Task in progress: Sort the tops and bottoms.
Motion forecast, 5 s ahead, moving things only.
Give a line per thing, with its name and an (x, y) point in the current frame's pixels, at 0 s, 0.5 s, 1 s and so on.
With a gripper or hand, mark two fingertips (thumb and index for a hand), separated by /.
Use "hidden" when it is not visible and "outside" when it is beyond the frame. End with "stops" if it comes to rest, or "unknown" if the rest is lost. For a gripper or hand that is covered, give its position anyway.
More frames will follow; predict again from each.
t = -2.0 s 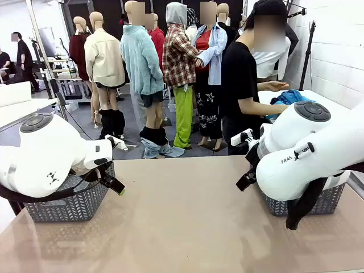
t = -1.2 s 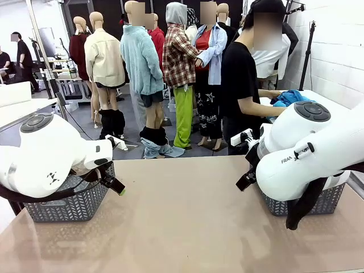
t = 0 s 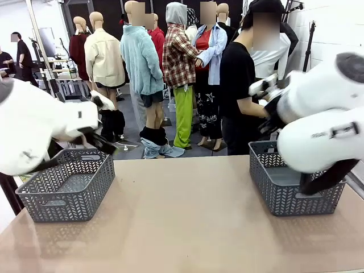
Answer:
white perforated basket: hidden (292, 113) (292, 113) (291, 109) (285, 104) (279, 104) (271, 105) (253, 106) (217, 115) (192, 125) (187, 139)
green shorts: hidden (296, 108) (296, 108) (294, 104) (287, 100) (281, 100) (271, 101) (252, 101) (216, 109) (192, 119) (187, 133)
light blue garment: hidden (292, 105) (292, 105) (290, 101) (284, 97) (279, 96) (270, 96) (252, 97) (217, 106) (192, 116) (185, 132)
medium blue garment: hidden (291, 100) (291, 100) (289, 96) (284, 92) (278, 92) (268, 94) (249, 93) (214, 99) (191, 107) (185, 120)
hand on the left: outside (293, 110)/(300, 114) (295, 107)/(300, 118) (291, 101)/(297, 111) (283, 97)/(288, 106) (275, 97)/(280, 105) (254, 97)/(256, 106) (229, 99)/(234, 107) (191, 105)/(192, 115) (167, 109)/(162, 120) (157, 121)/(153, 132)
hand on the right: outside (275, 95)/(277, 100) (274, 96)/(275, 101) (272, 92)/(274, 97) (267, 88)/(270, 93) (262, 89)/(267, 94) (260, 89)/(266, 93) (248, 88)/(254, 95) (235, 100)/(238, 109) (224, 114)/(221, 126) (222, 128)/(219, 140)
robot's left gripper: (117, 152)/(99, 138) (56, 136)/(32, 127) (15, 151)/outside (4, 164)/outside stops
robot's right gripper: (276, 126)/(253, 138) outside/(334, 108) outside outside outside stops

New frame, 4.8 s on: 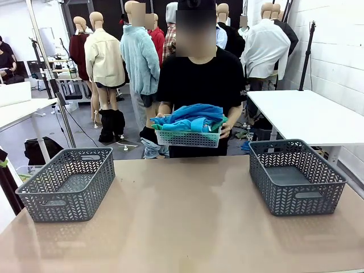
white perforated basket: (189, 134) (185, 148) (182, 160) (180, 172) (179, 178) (181, 158) (185, 125) (182, 123) (180, 126) (179, 129) (180, 132)
navy garment: hidden hidden hidden hidden (184, 186) (185, 182) (185, 179) stops
green shorts: (189, 127) (184, 143) (183, 163) (182, 183) (182, 192) (182, 187) stops
light blue garment: (188, 125) (182, 143) (175, 172) (169, 201) (165, 218) (166, 215) stops
medium blue garment: (188, 114) (182, 129) (178, 161) (174, 193) (171, 211) stops
hand on the left: (162, 115)/(156, 126) (151, 129)/(147, 140) (148, 146)/(143, 158) (144, 164)/(139, 176) (142, 172)/(136, 183) (144, 155)/(142, 167) (147, 121)/(150, 133) (151, 114)/(147, 124) (150, 116)/(144, 125) (148, 118)/(143, 128) (148, 120)/(144, 132)
hand on the right: (224, 124)/(220, 136) (221, 134)/(218, 147) (220, 152)/(220, 162) (220, 169)/(222, 176) (219, 175)/(223, 183) (220, 153)/(222, 165) (222, 115)/(221, 127) (214, 107)/(218, 118) (212, 112)/(216, 122) (209, 115)/(214, 124) (208, 117)/(213, 126)

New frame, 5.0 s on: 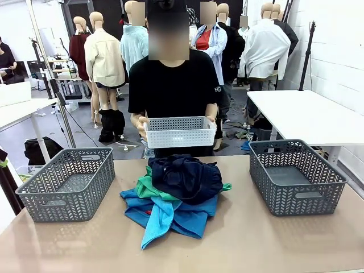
white perforated basket: (180, 132) (209, 123) (239, 113) (264, 107) (287, 106) (299, 106) (298, 113) stops
hand on the left: (148, 120)/(144, 132) (180, 113)/(184, 122) (219, 105)/(227, 112) (260, 102)/(273, 107) (297, 102)/(310, 106) (314, 104)/(324, 107) (314, 111)/(320, 114) (273, 123)/(277, 126) (223, 136)/(224, 139) (173, 150)/(171, 152) (168, 154)/(165, 157)
hand on the right: (208, 117)/(213, 126) (224, 109)/(232, 114) (239, 101)/(251, 104) (248, 97)/(257, 97) (274, 94)/(281, 97) (291, 95)/(298, 99) (292, 99)/(299, 104) (275, 115)/(281, 119) (255, 133)/(259, 137) (235, 151)/(238, 155) (231, 154)/(234, 158)
robot's left gripper: (4, 164)/outside (4, 164)/outside (4, 164)/outside (4, 164)/outside (4, 164)/outside (4, 164)/outside (4, 164)/outside (4, 164)/outside (4, 164)/outside (14, 155)/outside (90, 131)/(74, 115)

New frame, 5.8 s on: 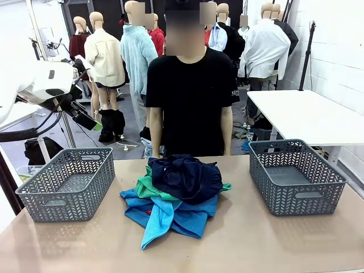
navy garment: (185, 179) (185, 179) (185, 179) (185, 179) (185, 179) (185, 179) (186, 175) (186, 169) (185, 160) (180, 132) (171, 93)
green shorts: (181, 185) (181, 185) (181, 185) (181, 185) (181, 185) (181, 185) (181, 184) (180, 183) (180, 182) (180, 181) (180, 177)
robot's left gripper: (99, 127)/(84, 111) (139, 132)/(130, 116) (166, 156)/(165, 143) (170, 167)/(173, 154) (177, 179)/(181, 164) (181, 181)/(184, 170) (183, 176)/(184, 172) (183, 171)/(184, 170) (185, 143)/(185, 142) (180, 101)/(180, 100) (166, 25)/(166, 23)

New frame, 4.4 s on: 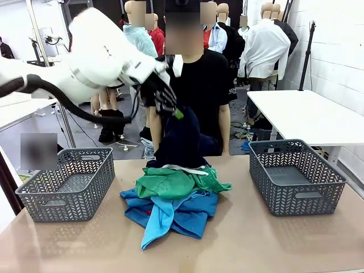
navy garment: (183, 141) (171, 94) (171, 89) (171, 84) (172, 81) (171, 81) (170, 80) (173, 81) (219, 80) (282, 90) (289, 105)
hand on the left: outside (160, 157)/(157, 163) (160, 156)/(157, 162) (160, 156)/(157, 162) outside outside (148, 158)/(145, 162) outside (157, 156)/(154, 162) (159, 156)/(157, 162) (161, 156)/(158, 162)
hand on the right: (223, 158)/(226, 162) (223, 158)/(226, 162) (234, 135)/(242, 138) (246, 113)/(258, 114) (262, 110)/(274, 118) (271, 123)/(283, 136) (268, 124)/(281, 138) (268, 123)/(281, 137) (270, 123)/(283, 138) outside outside
robot's left gripper: (183, 115)/(183, 114) (168, 35)/(168, 33) outside outside outside outside outside outside outside (293, 8)/(293, 6) (304, 39)/(304, 37)

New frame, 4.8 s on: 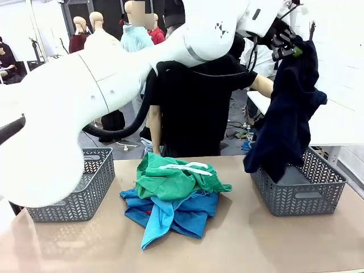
navy garment: (287, 111) (291, 96) (292, 104) (308, 139) (312, 165) (305, 175) (303, 179) (303, 181) stops
hand on the right: outside outside outside (273, 122)/(284, 138) (273, 122)/(284, 138) (273, 122)/(283, 138) (272, 122)/(283, 138) (272, 122)/(282, 137) (271, 121)/(282, 137) (271, 122)/(282, 137) (230, 131)/(235, 138)
robot's left gripper: (305, 46)/(305, 45) (303, 25)/(303, 23) (304, 32)/(304, 30) (328, 86)/(329, 85) (321, 142)/(321, 140) (301, 165)/(301, 163) (285, 165)/(287, 156) (271, 134)/(274, 120) (263, 118)/(265, 104) (245, 113)/(249, 98) (152, 52)/(148, 38)

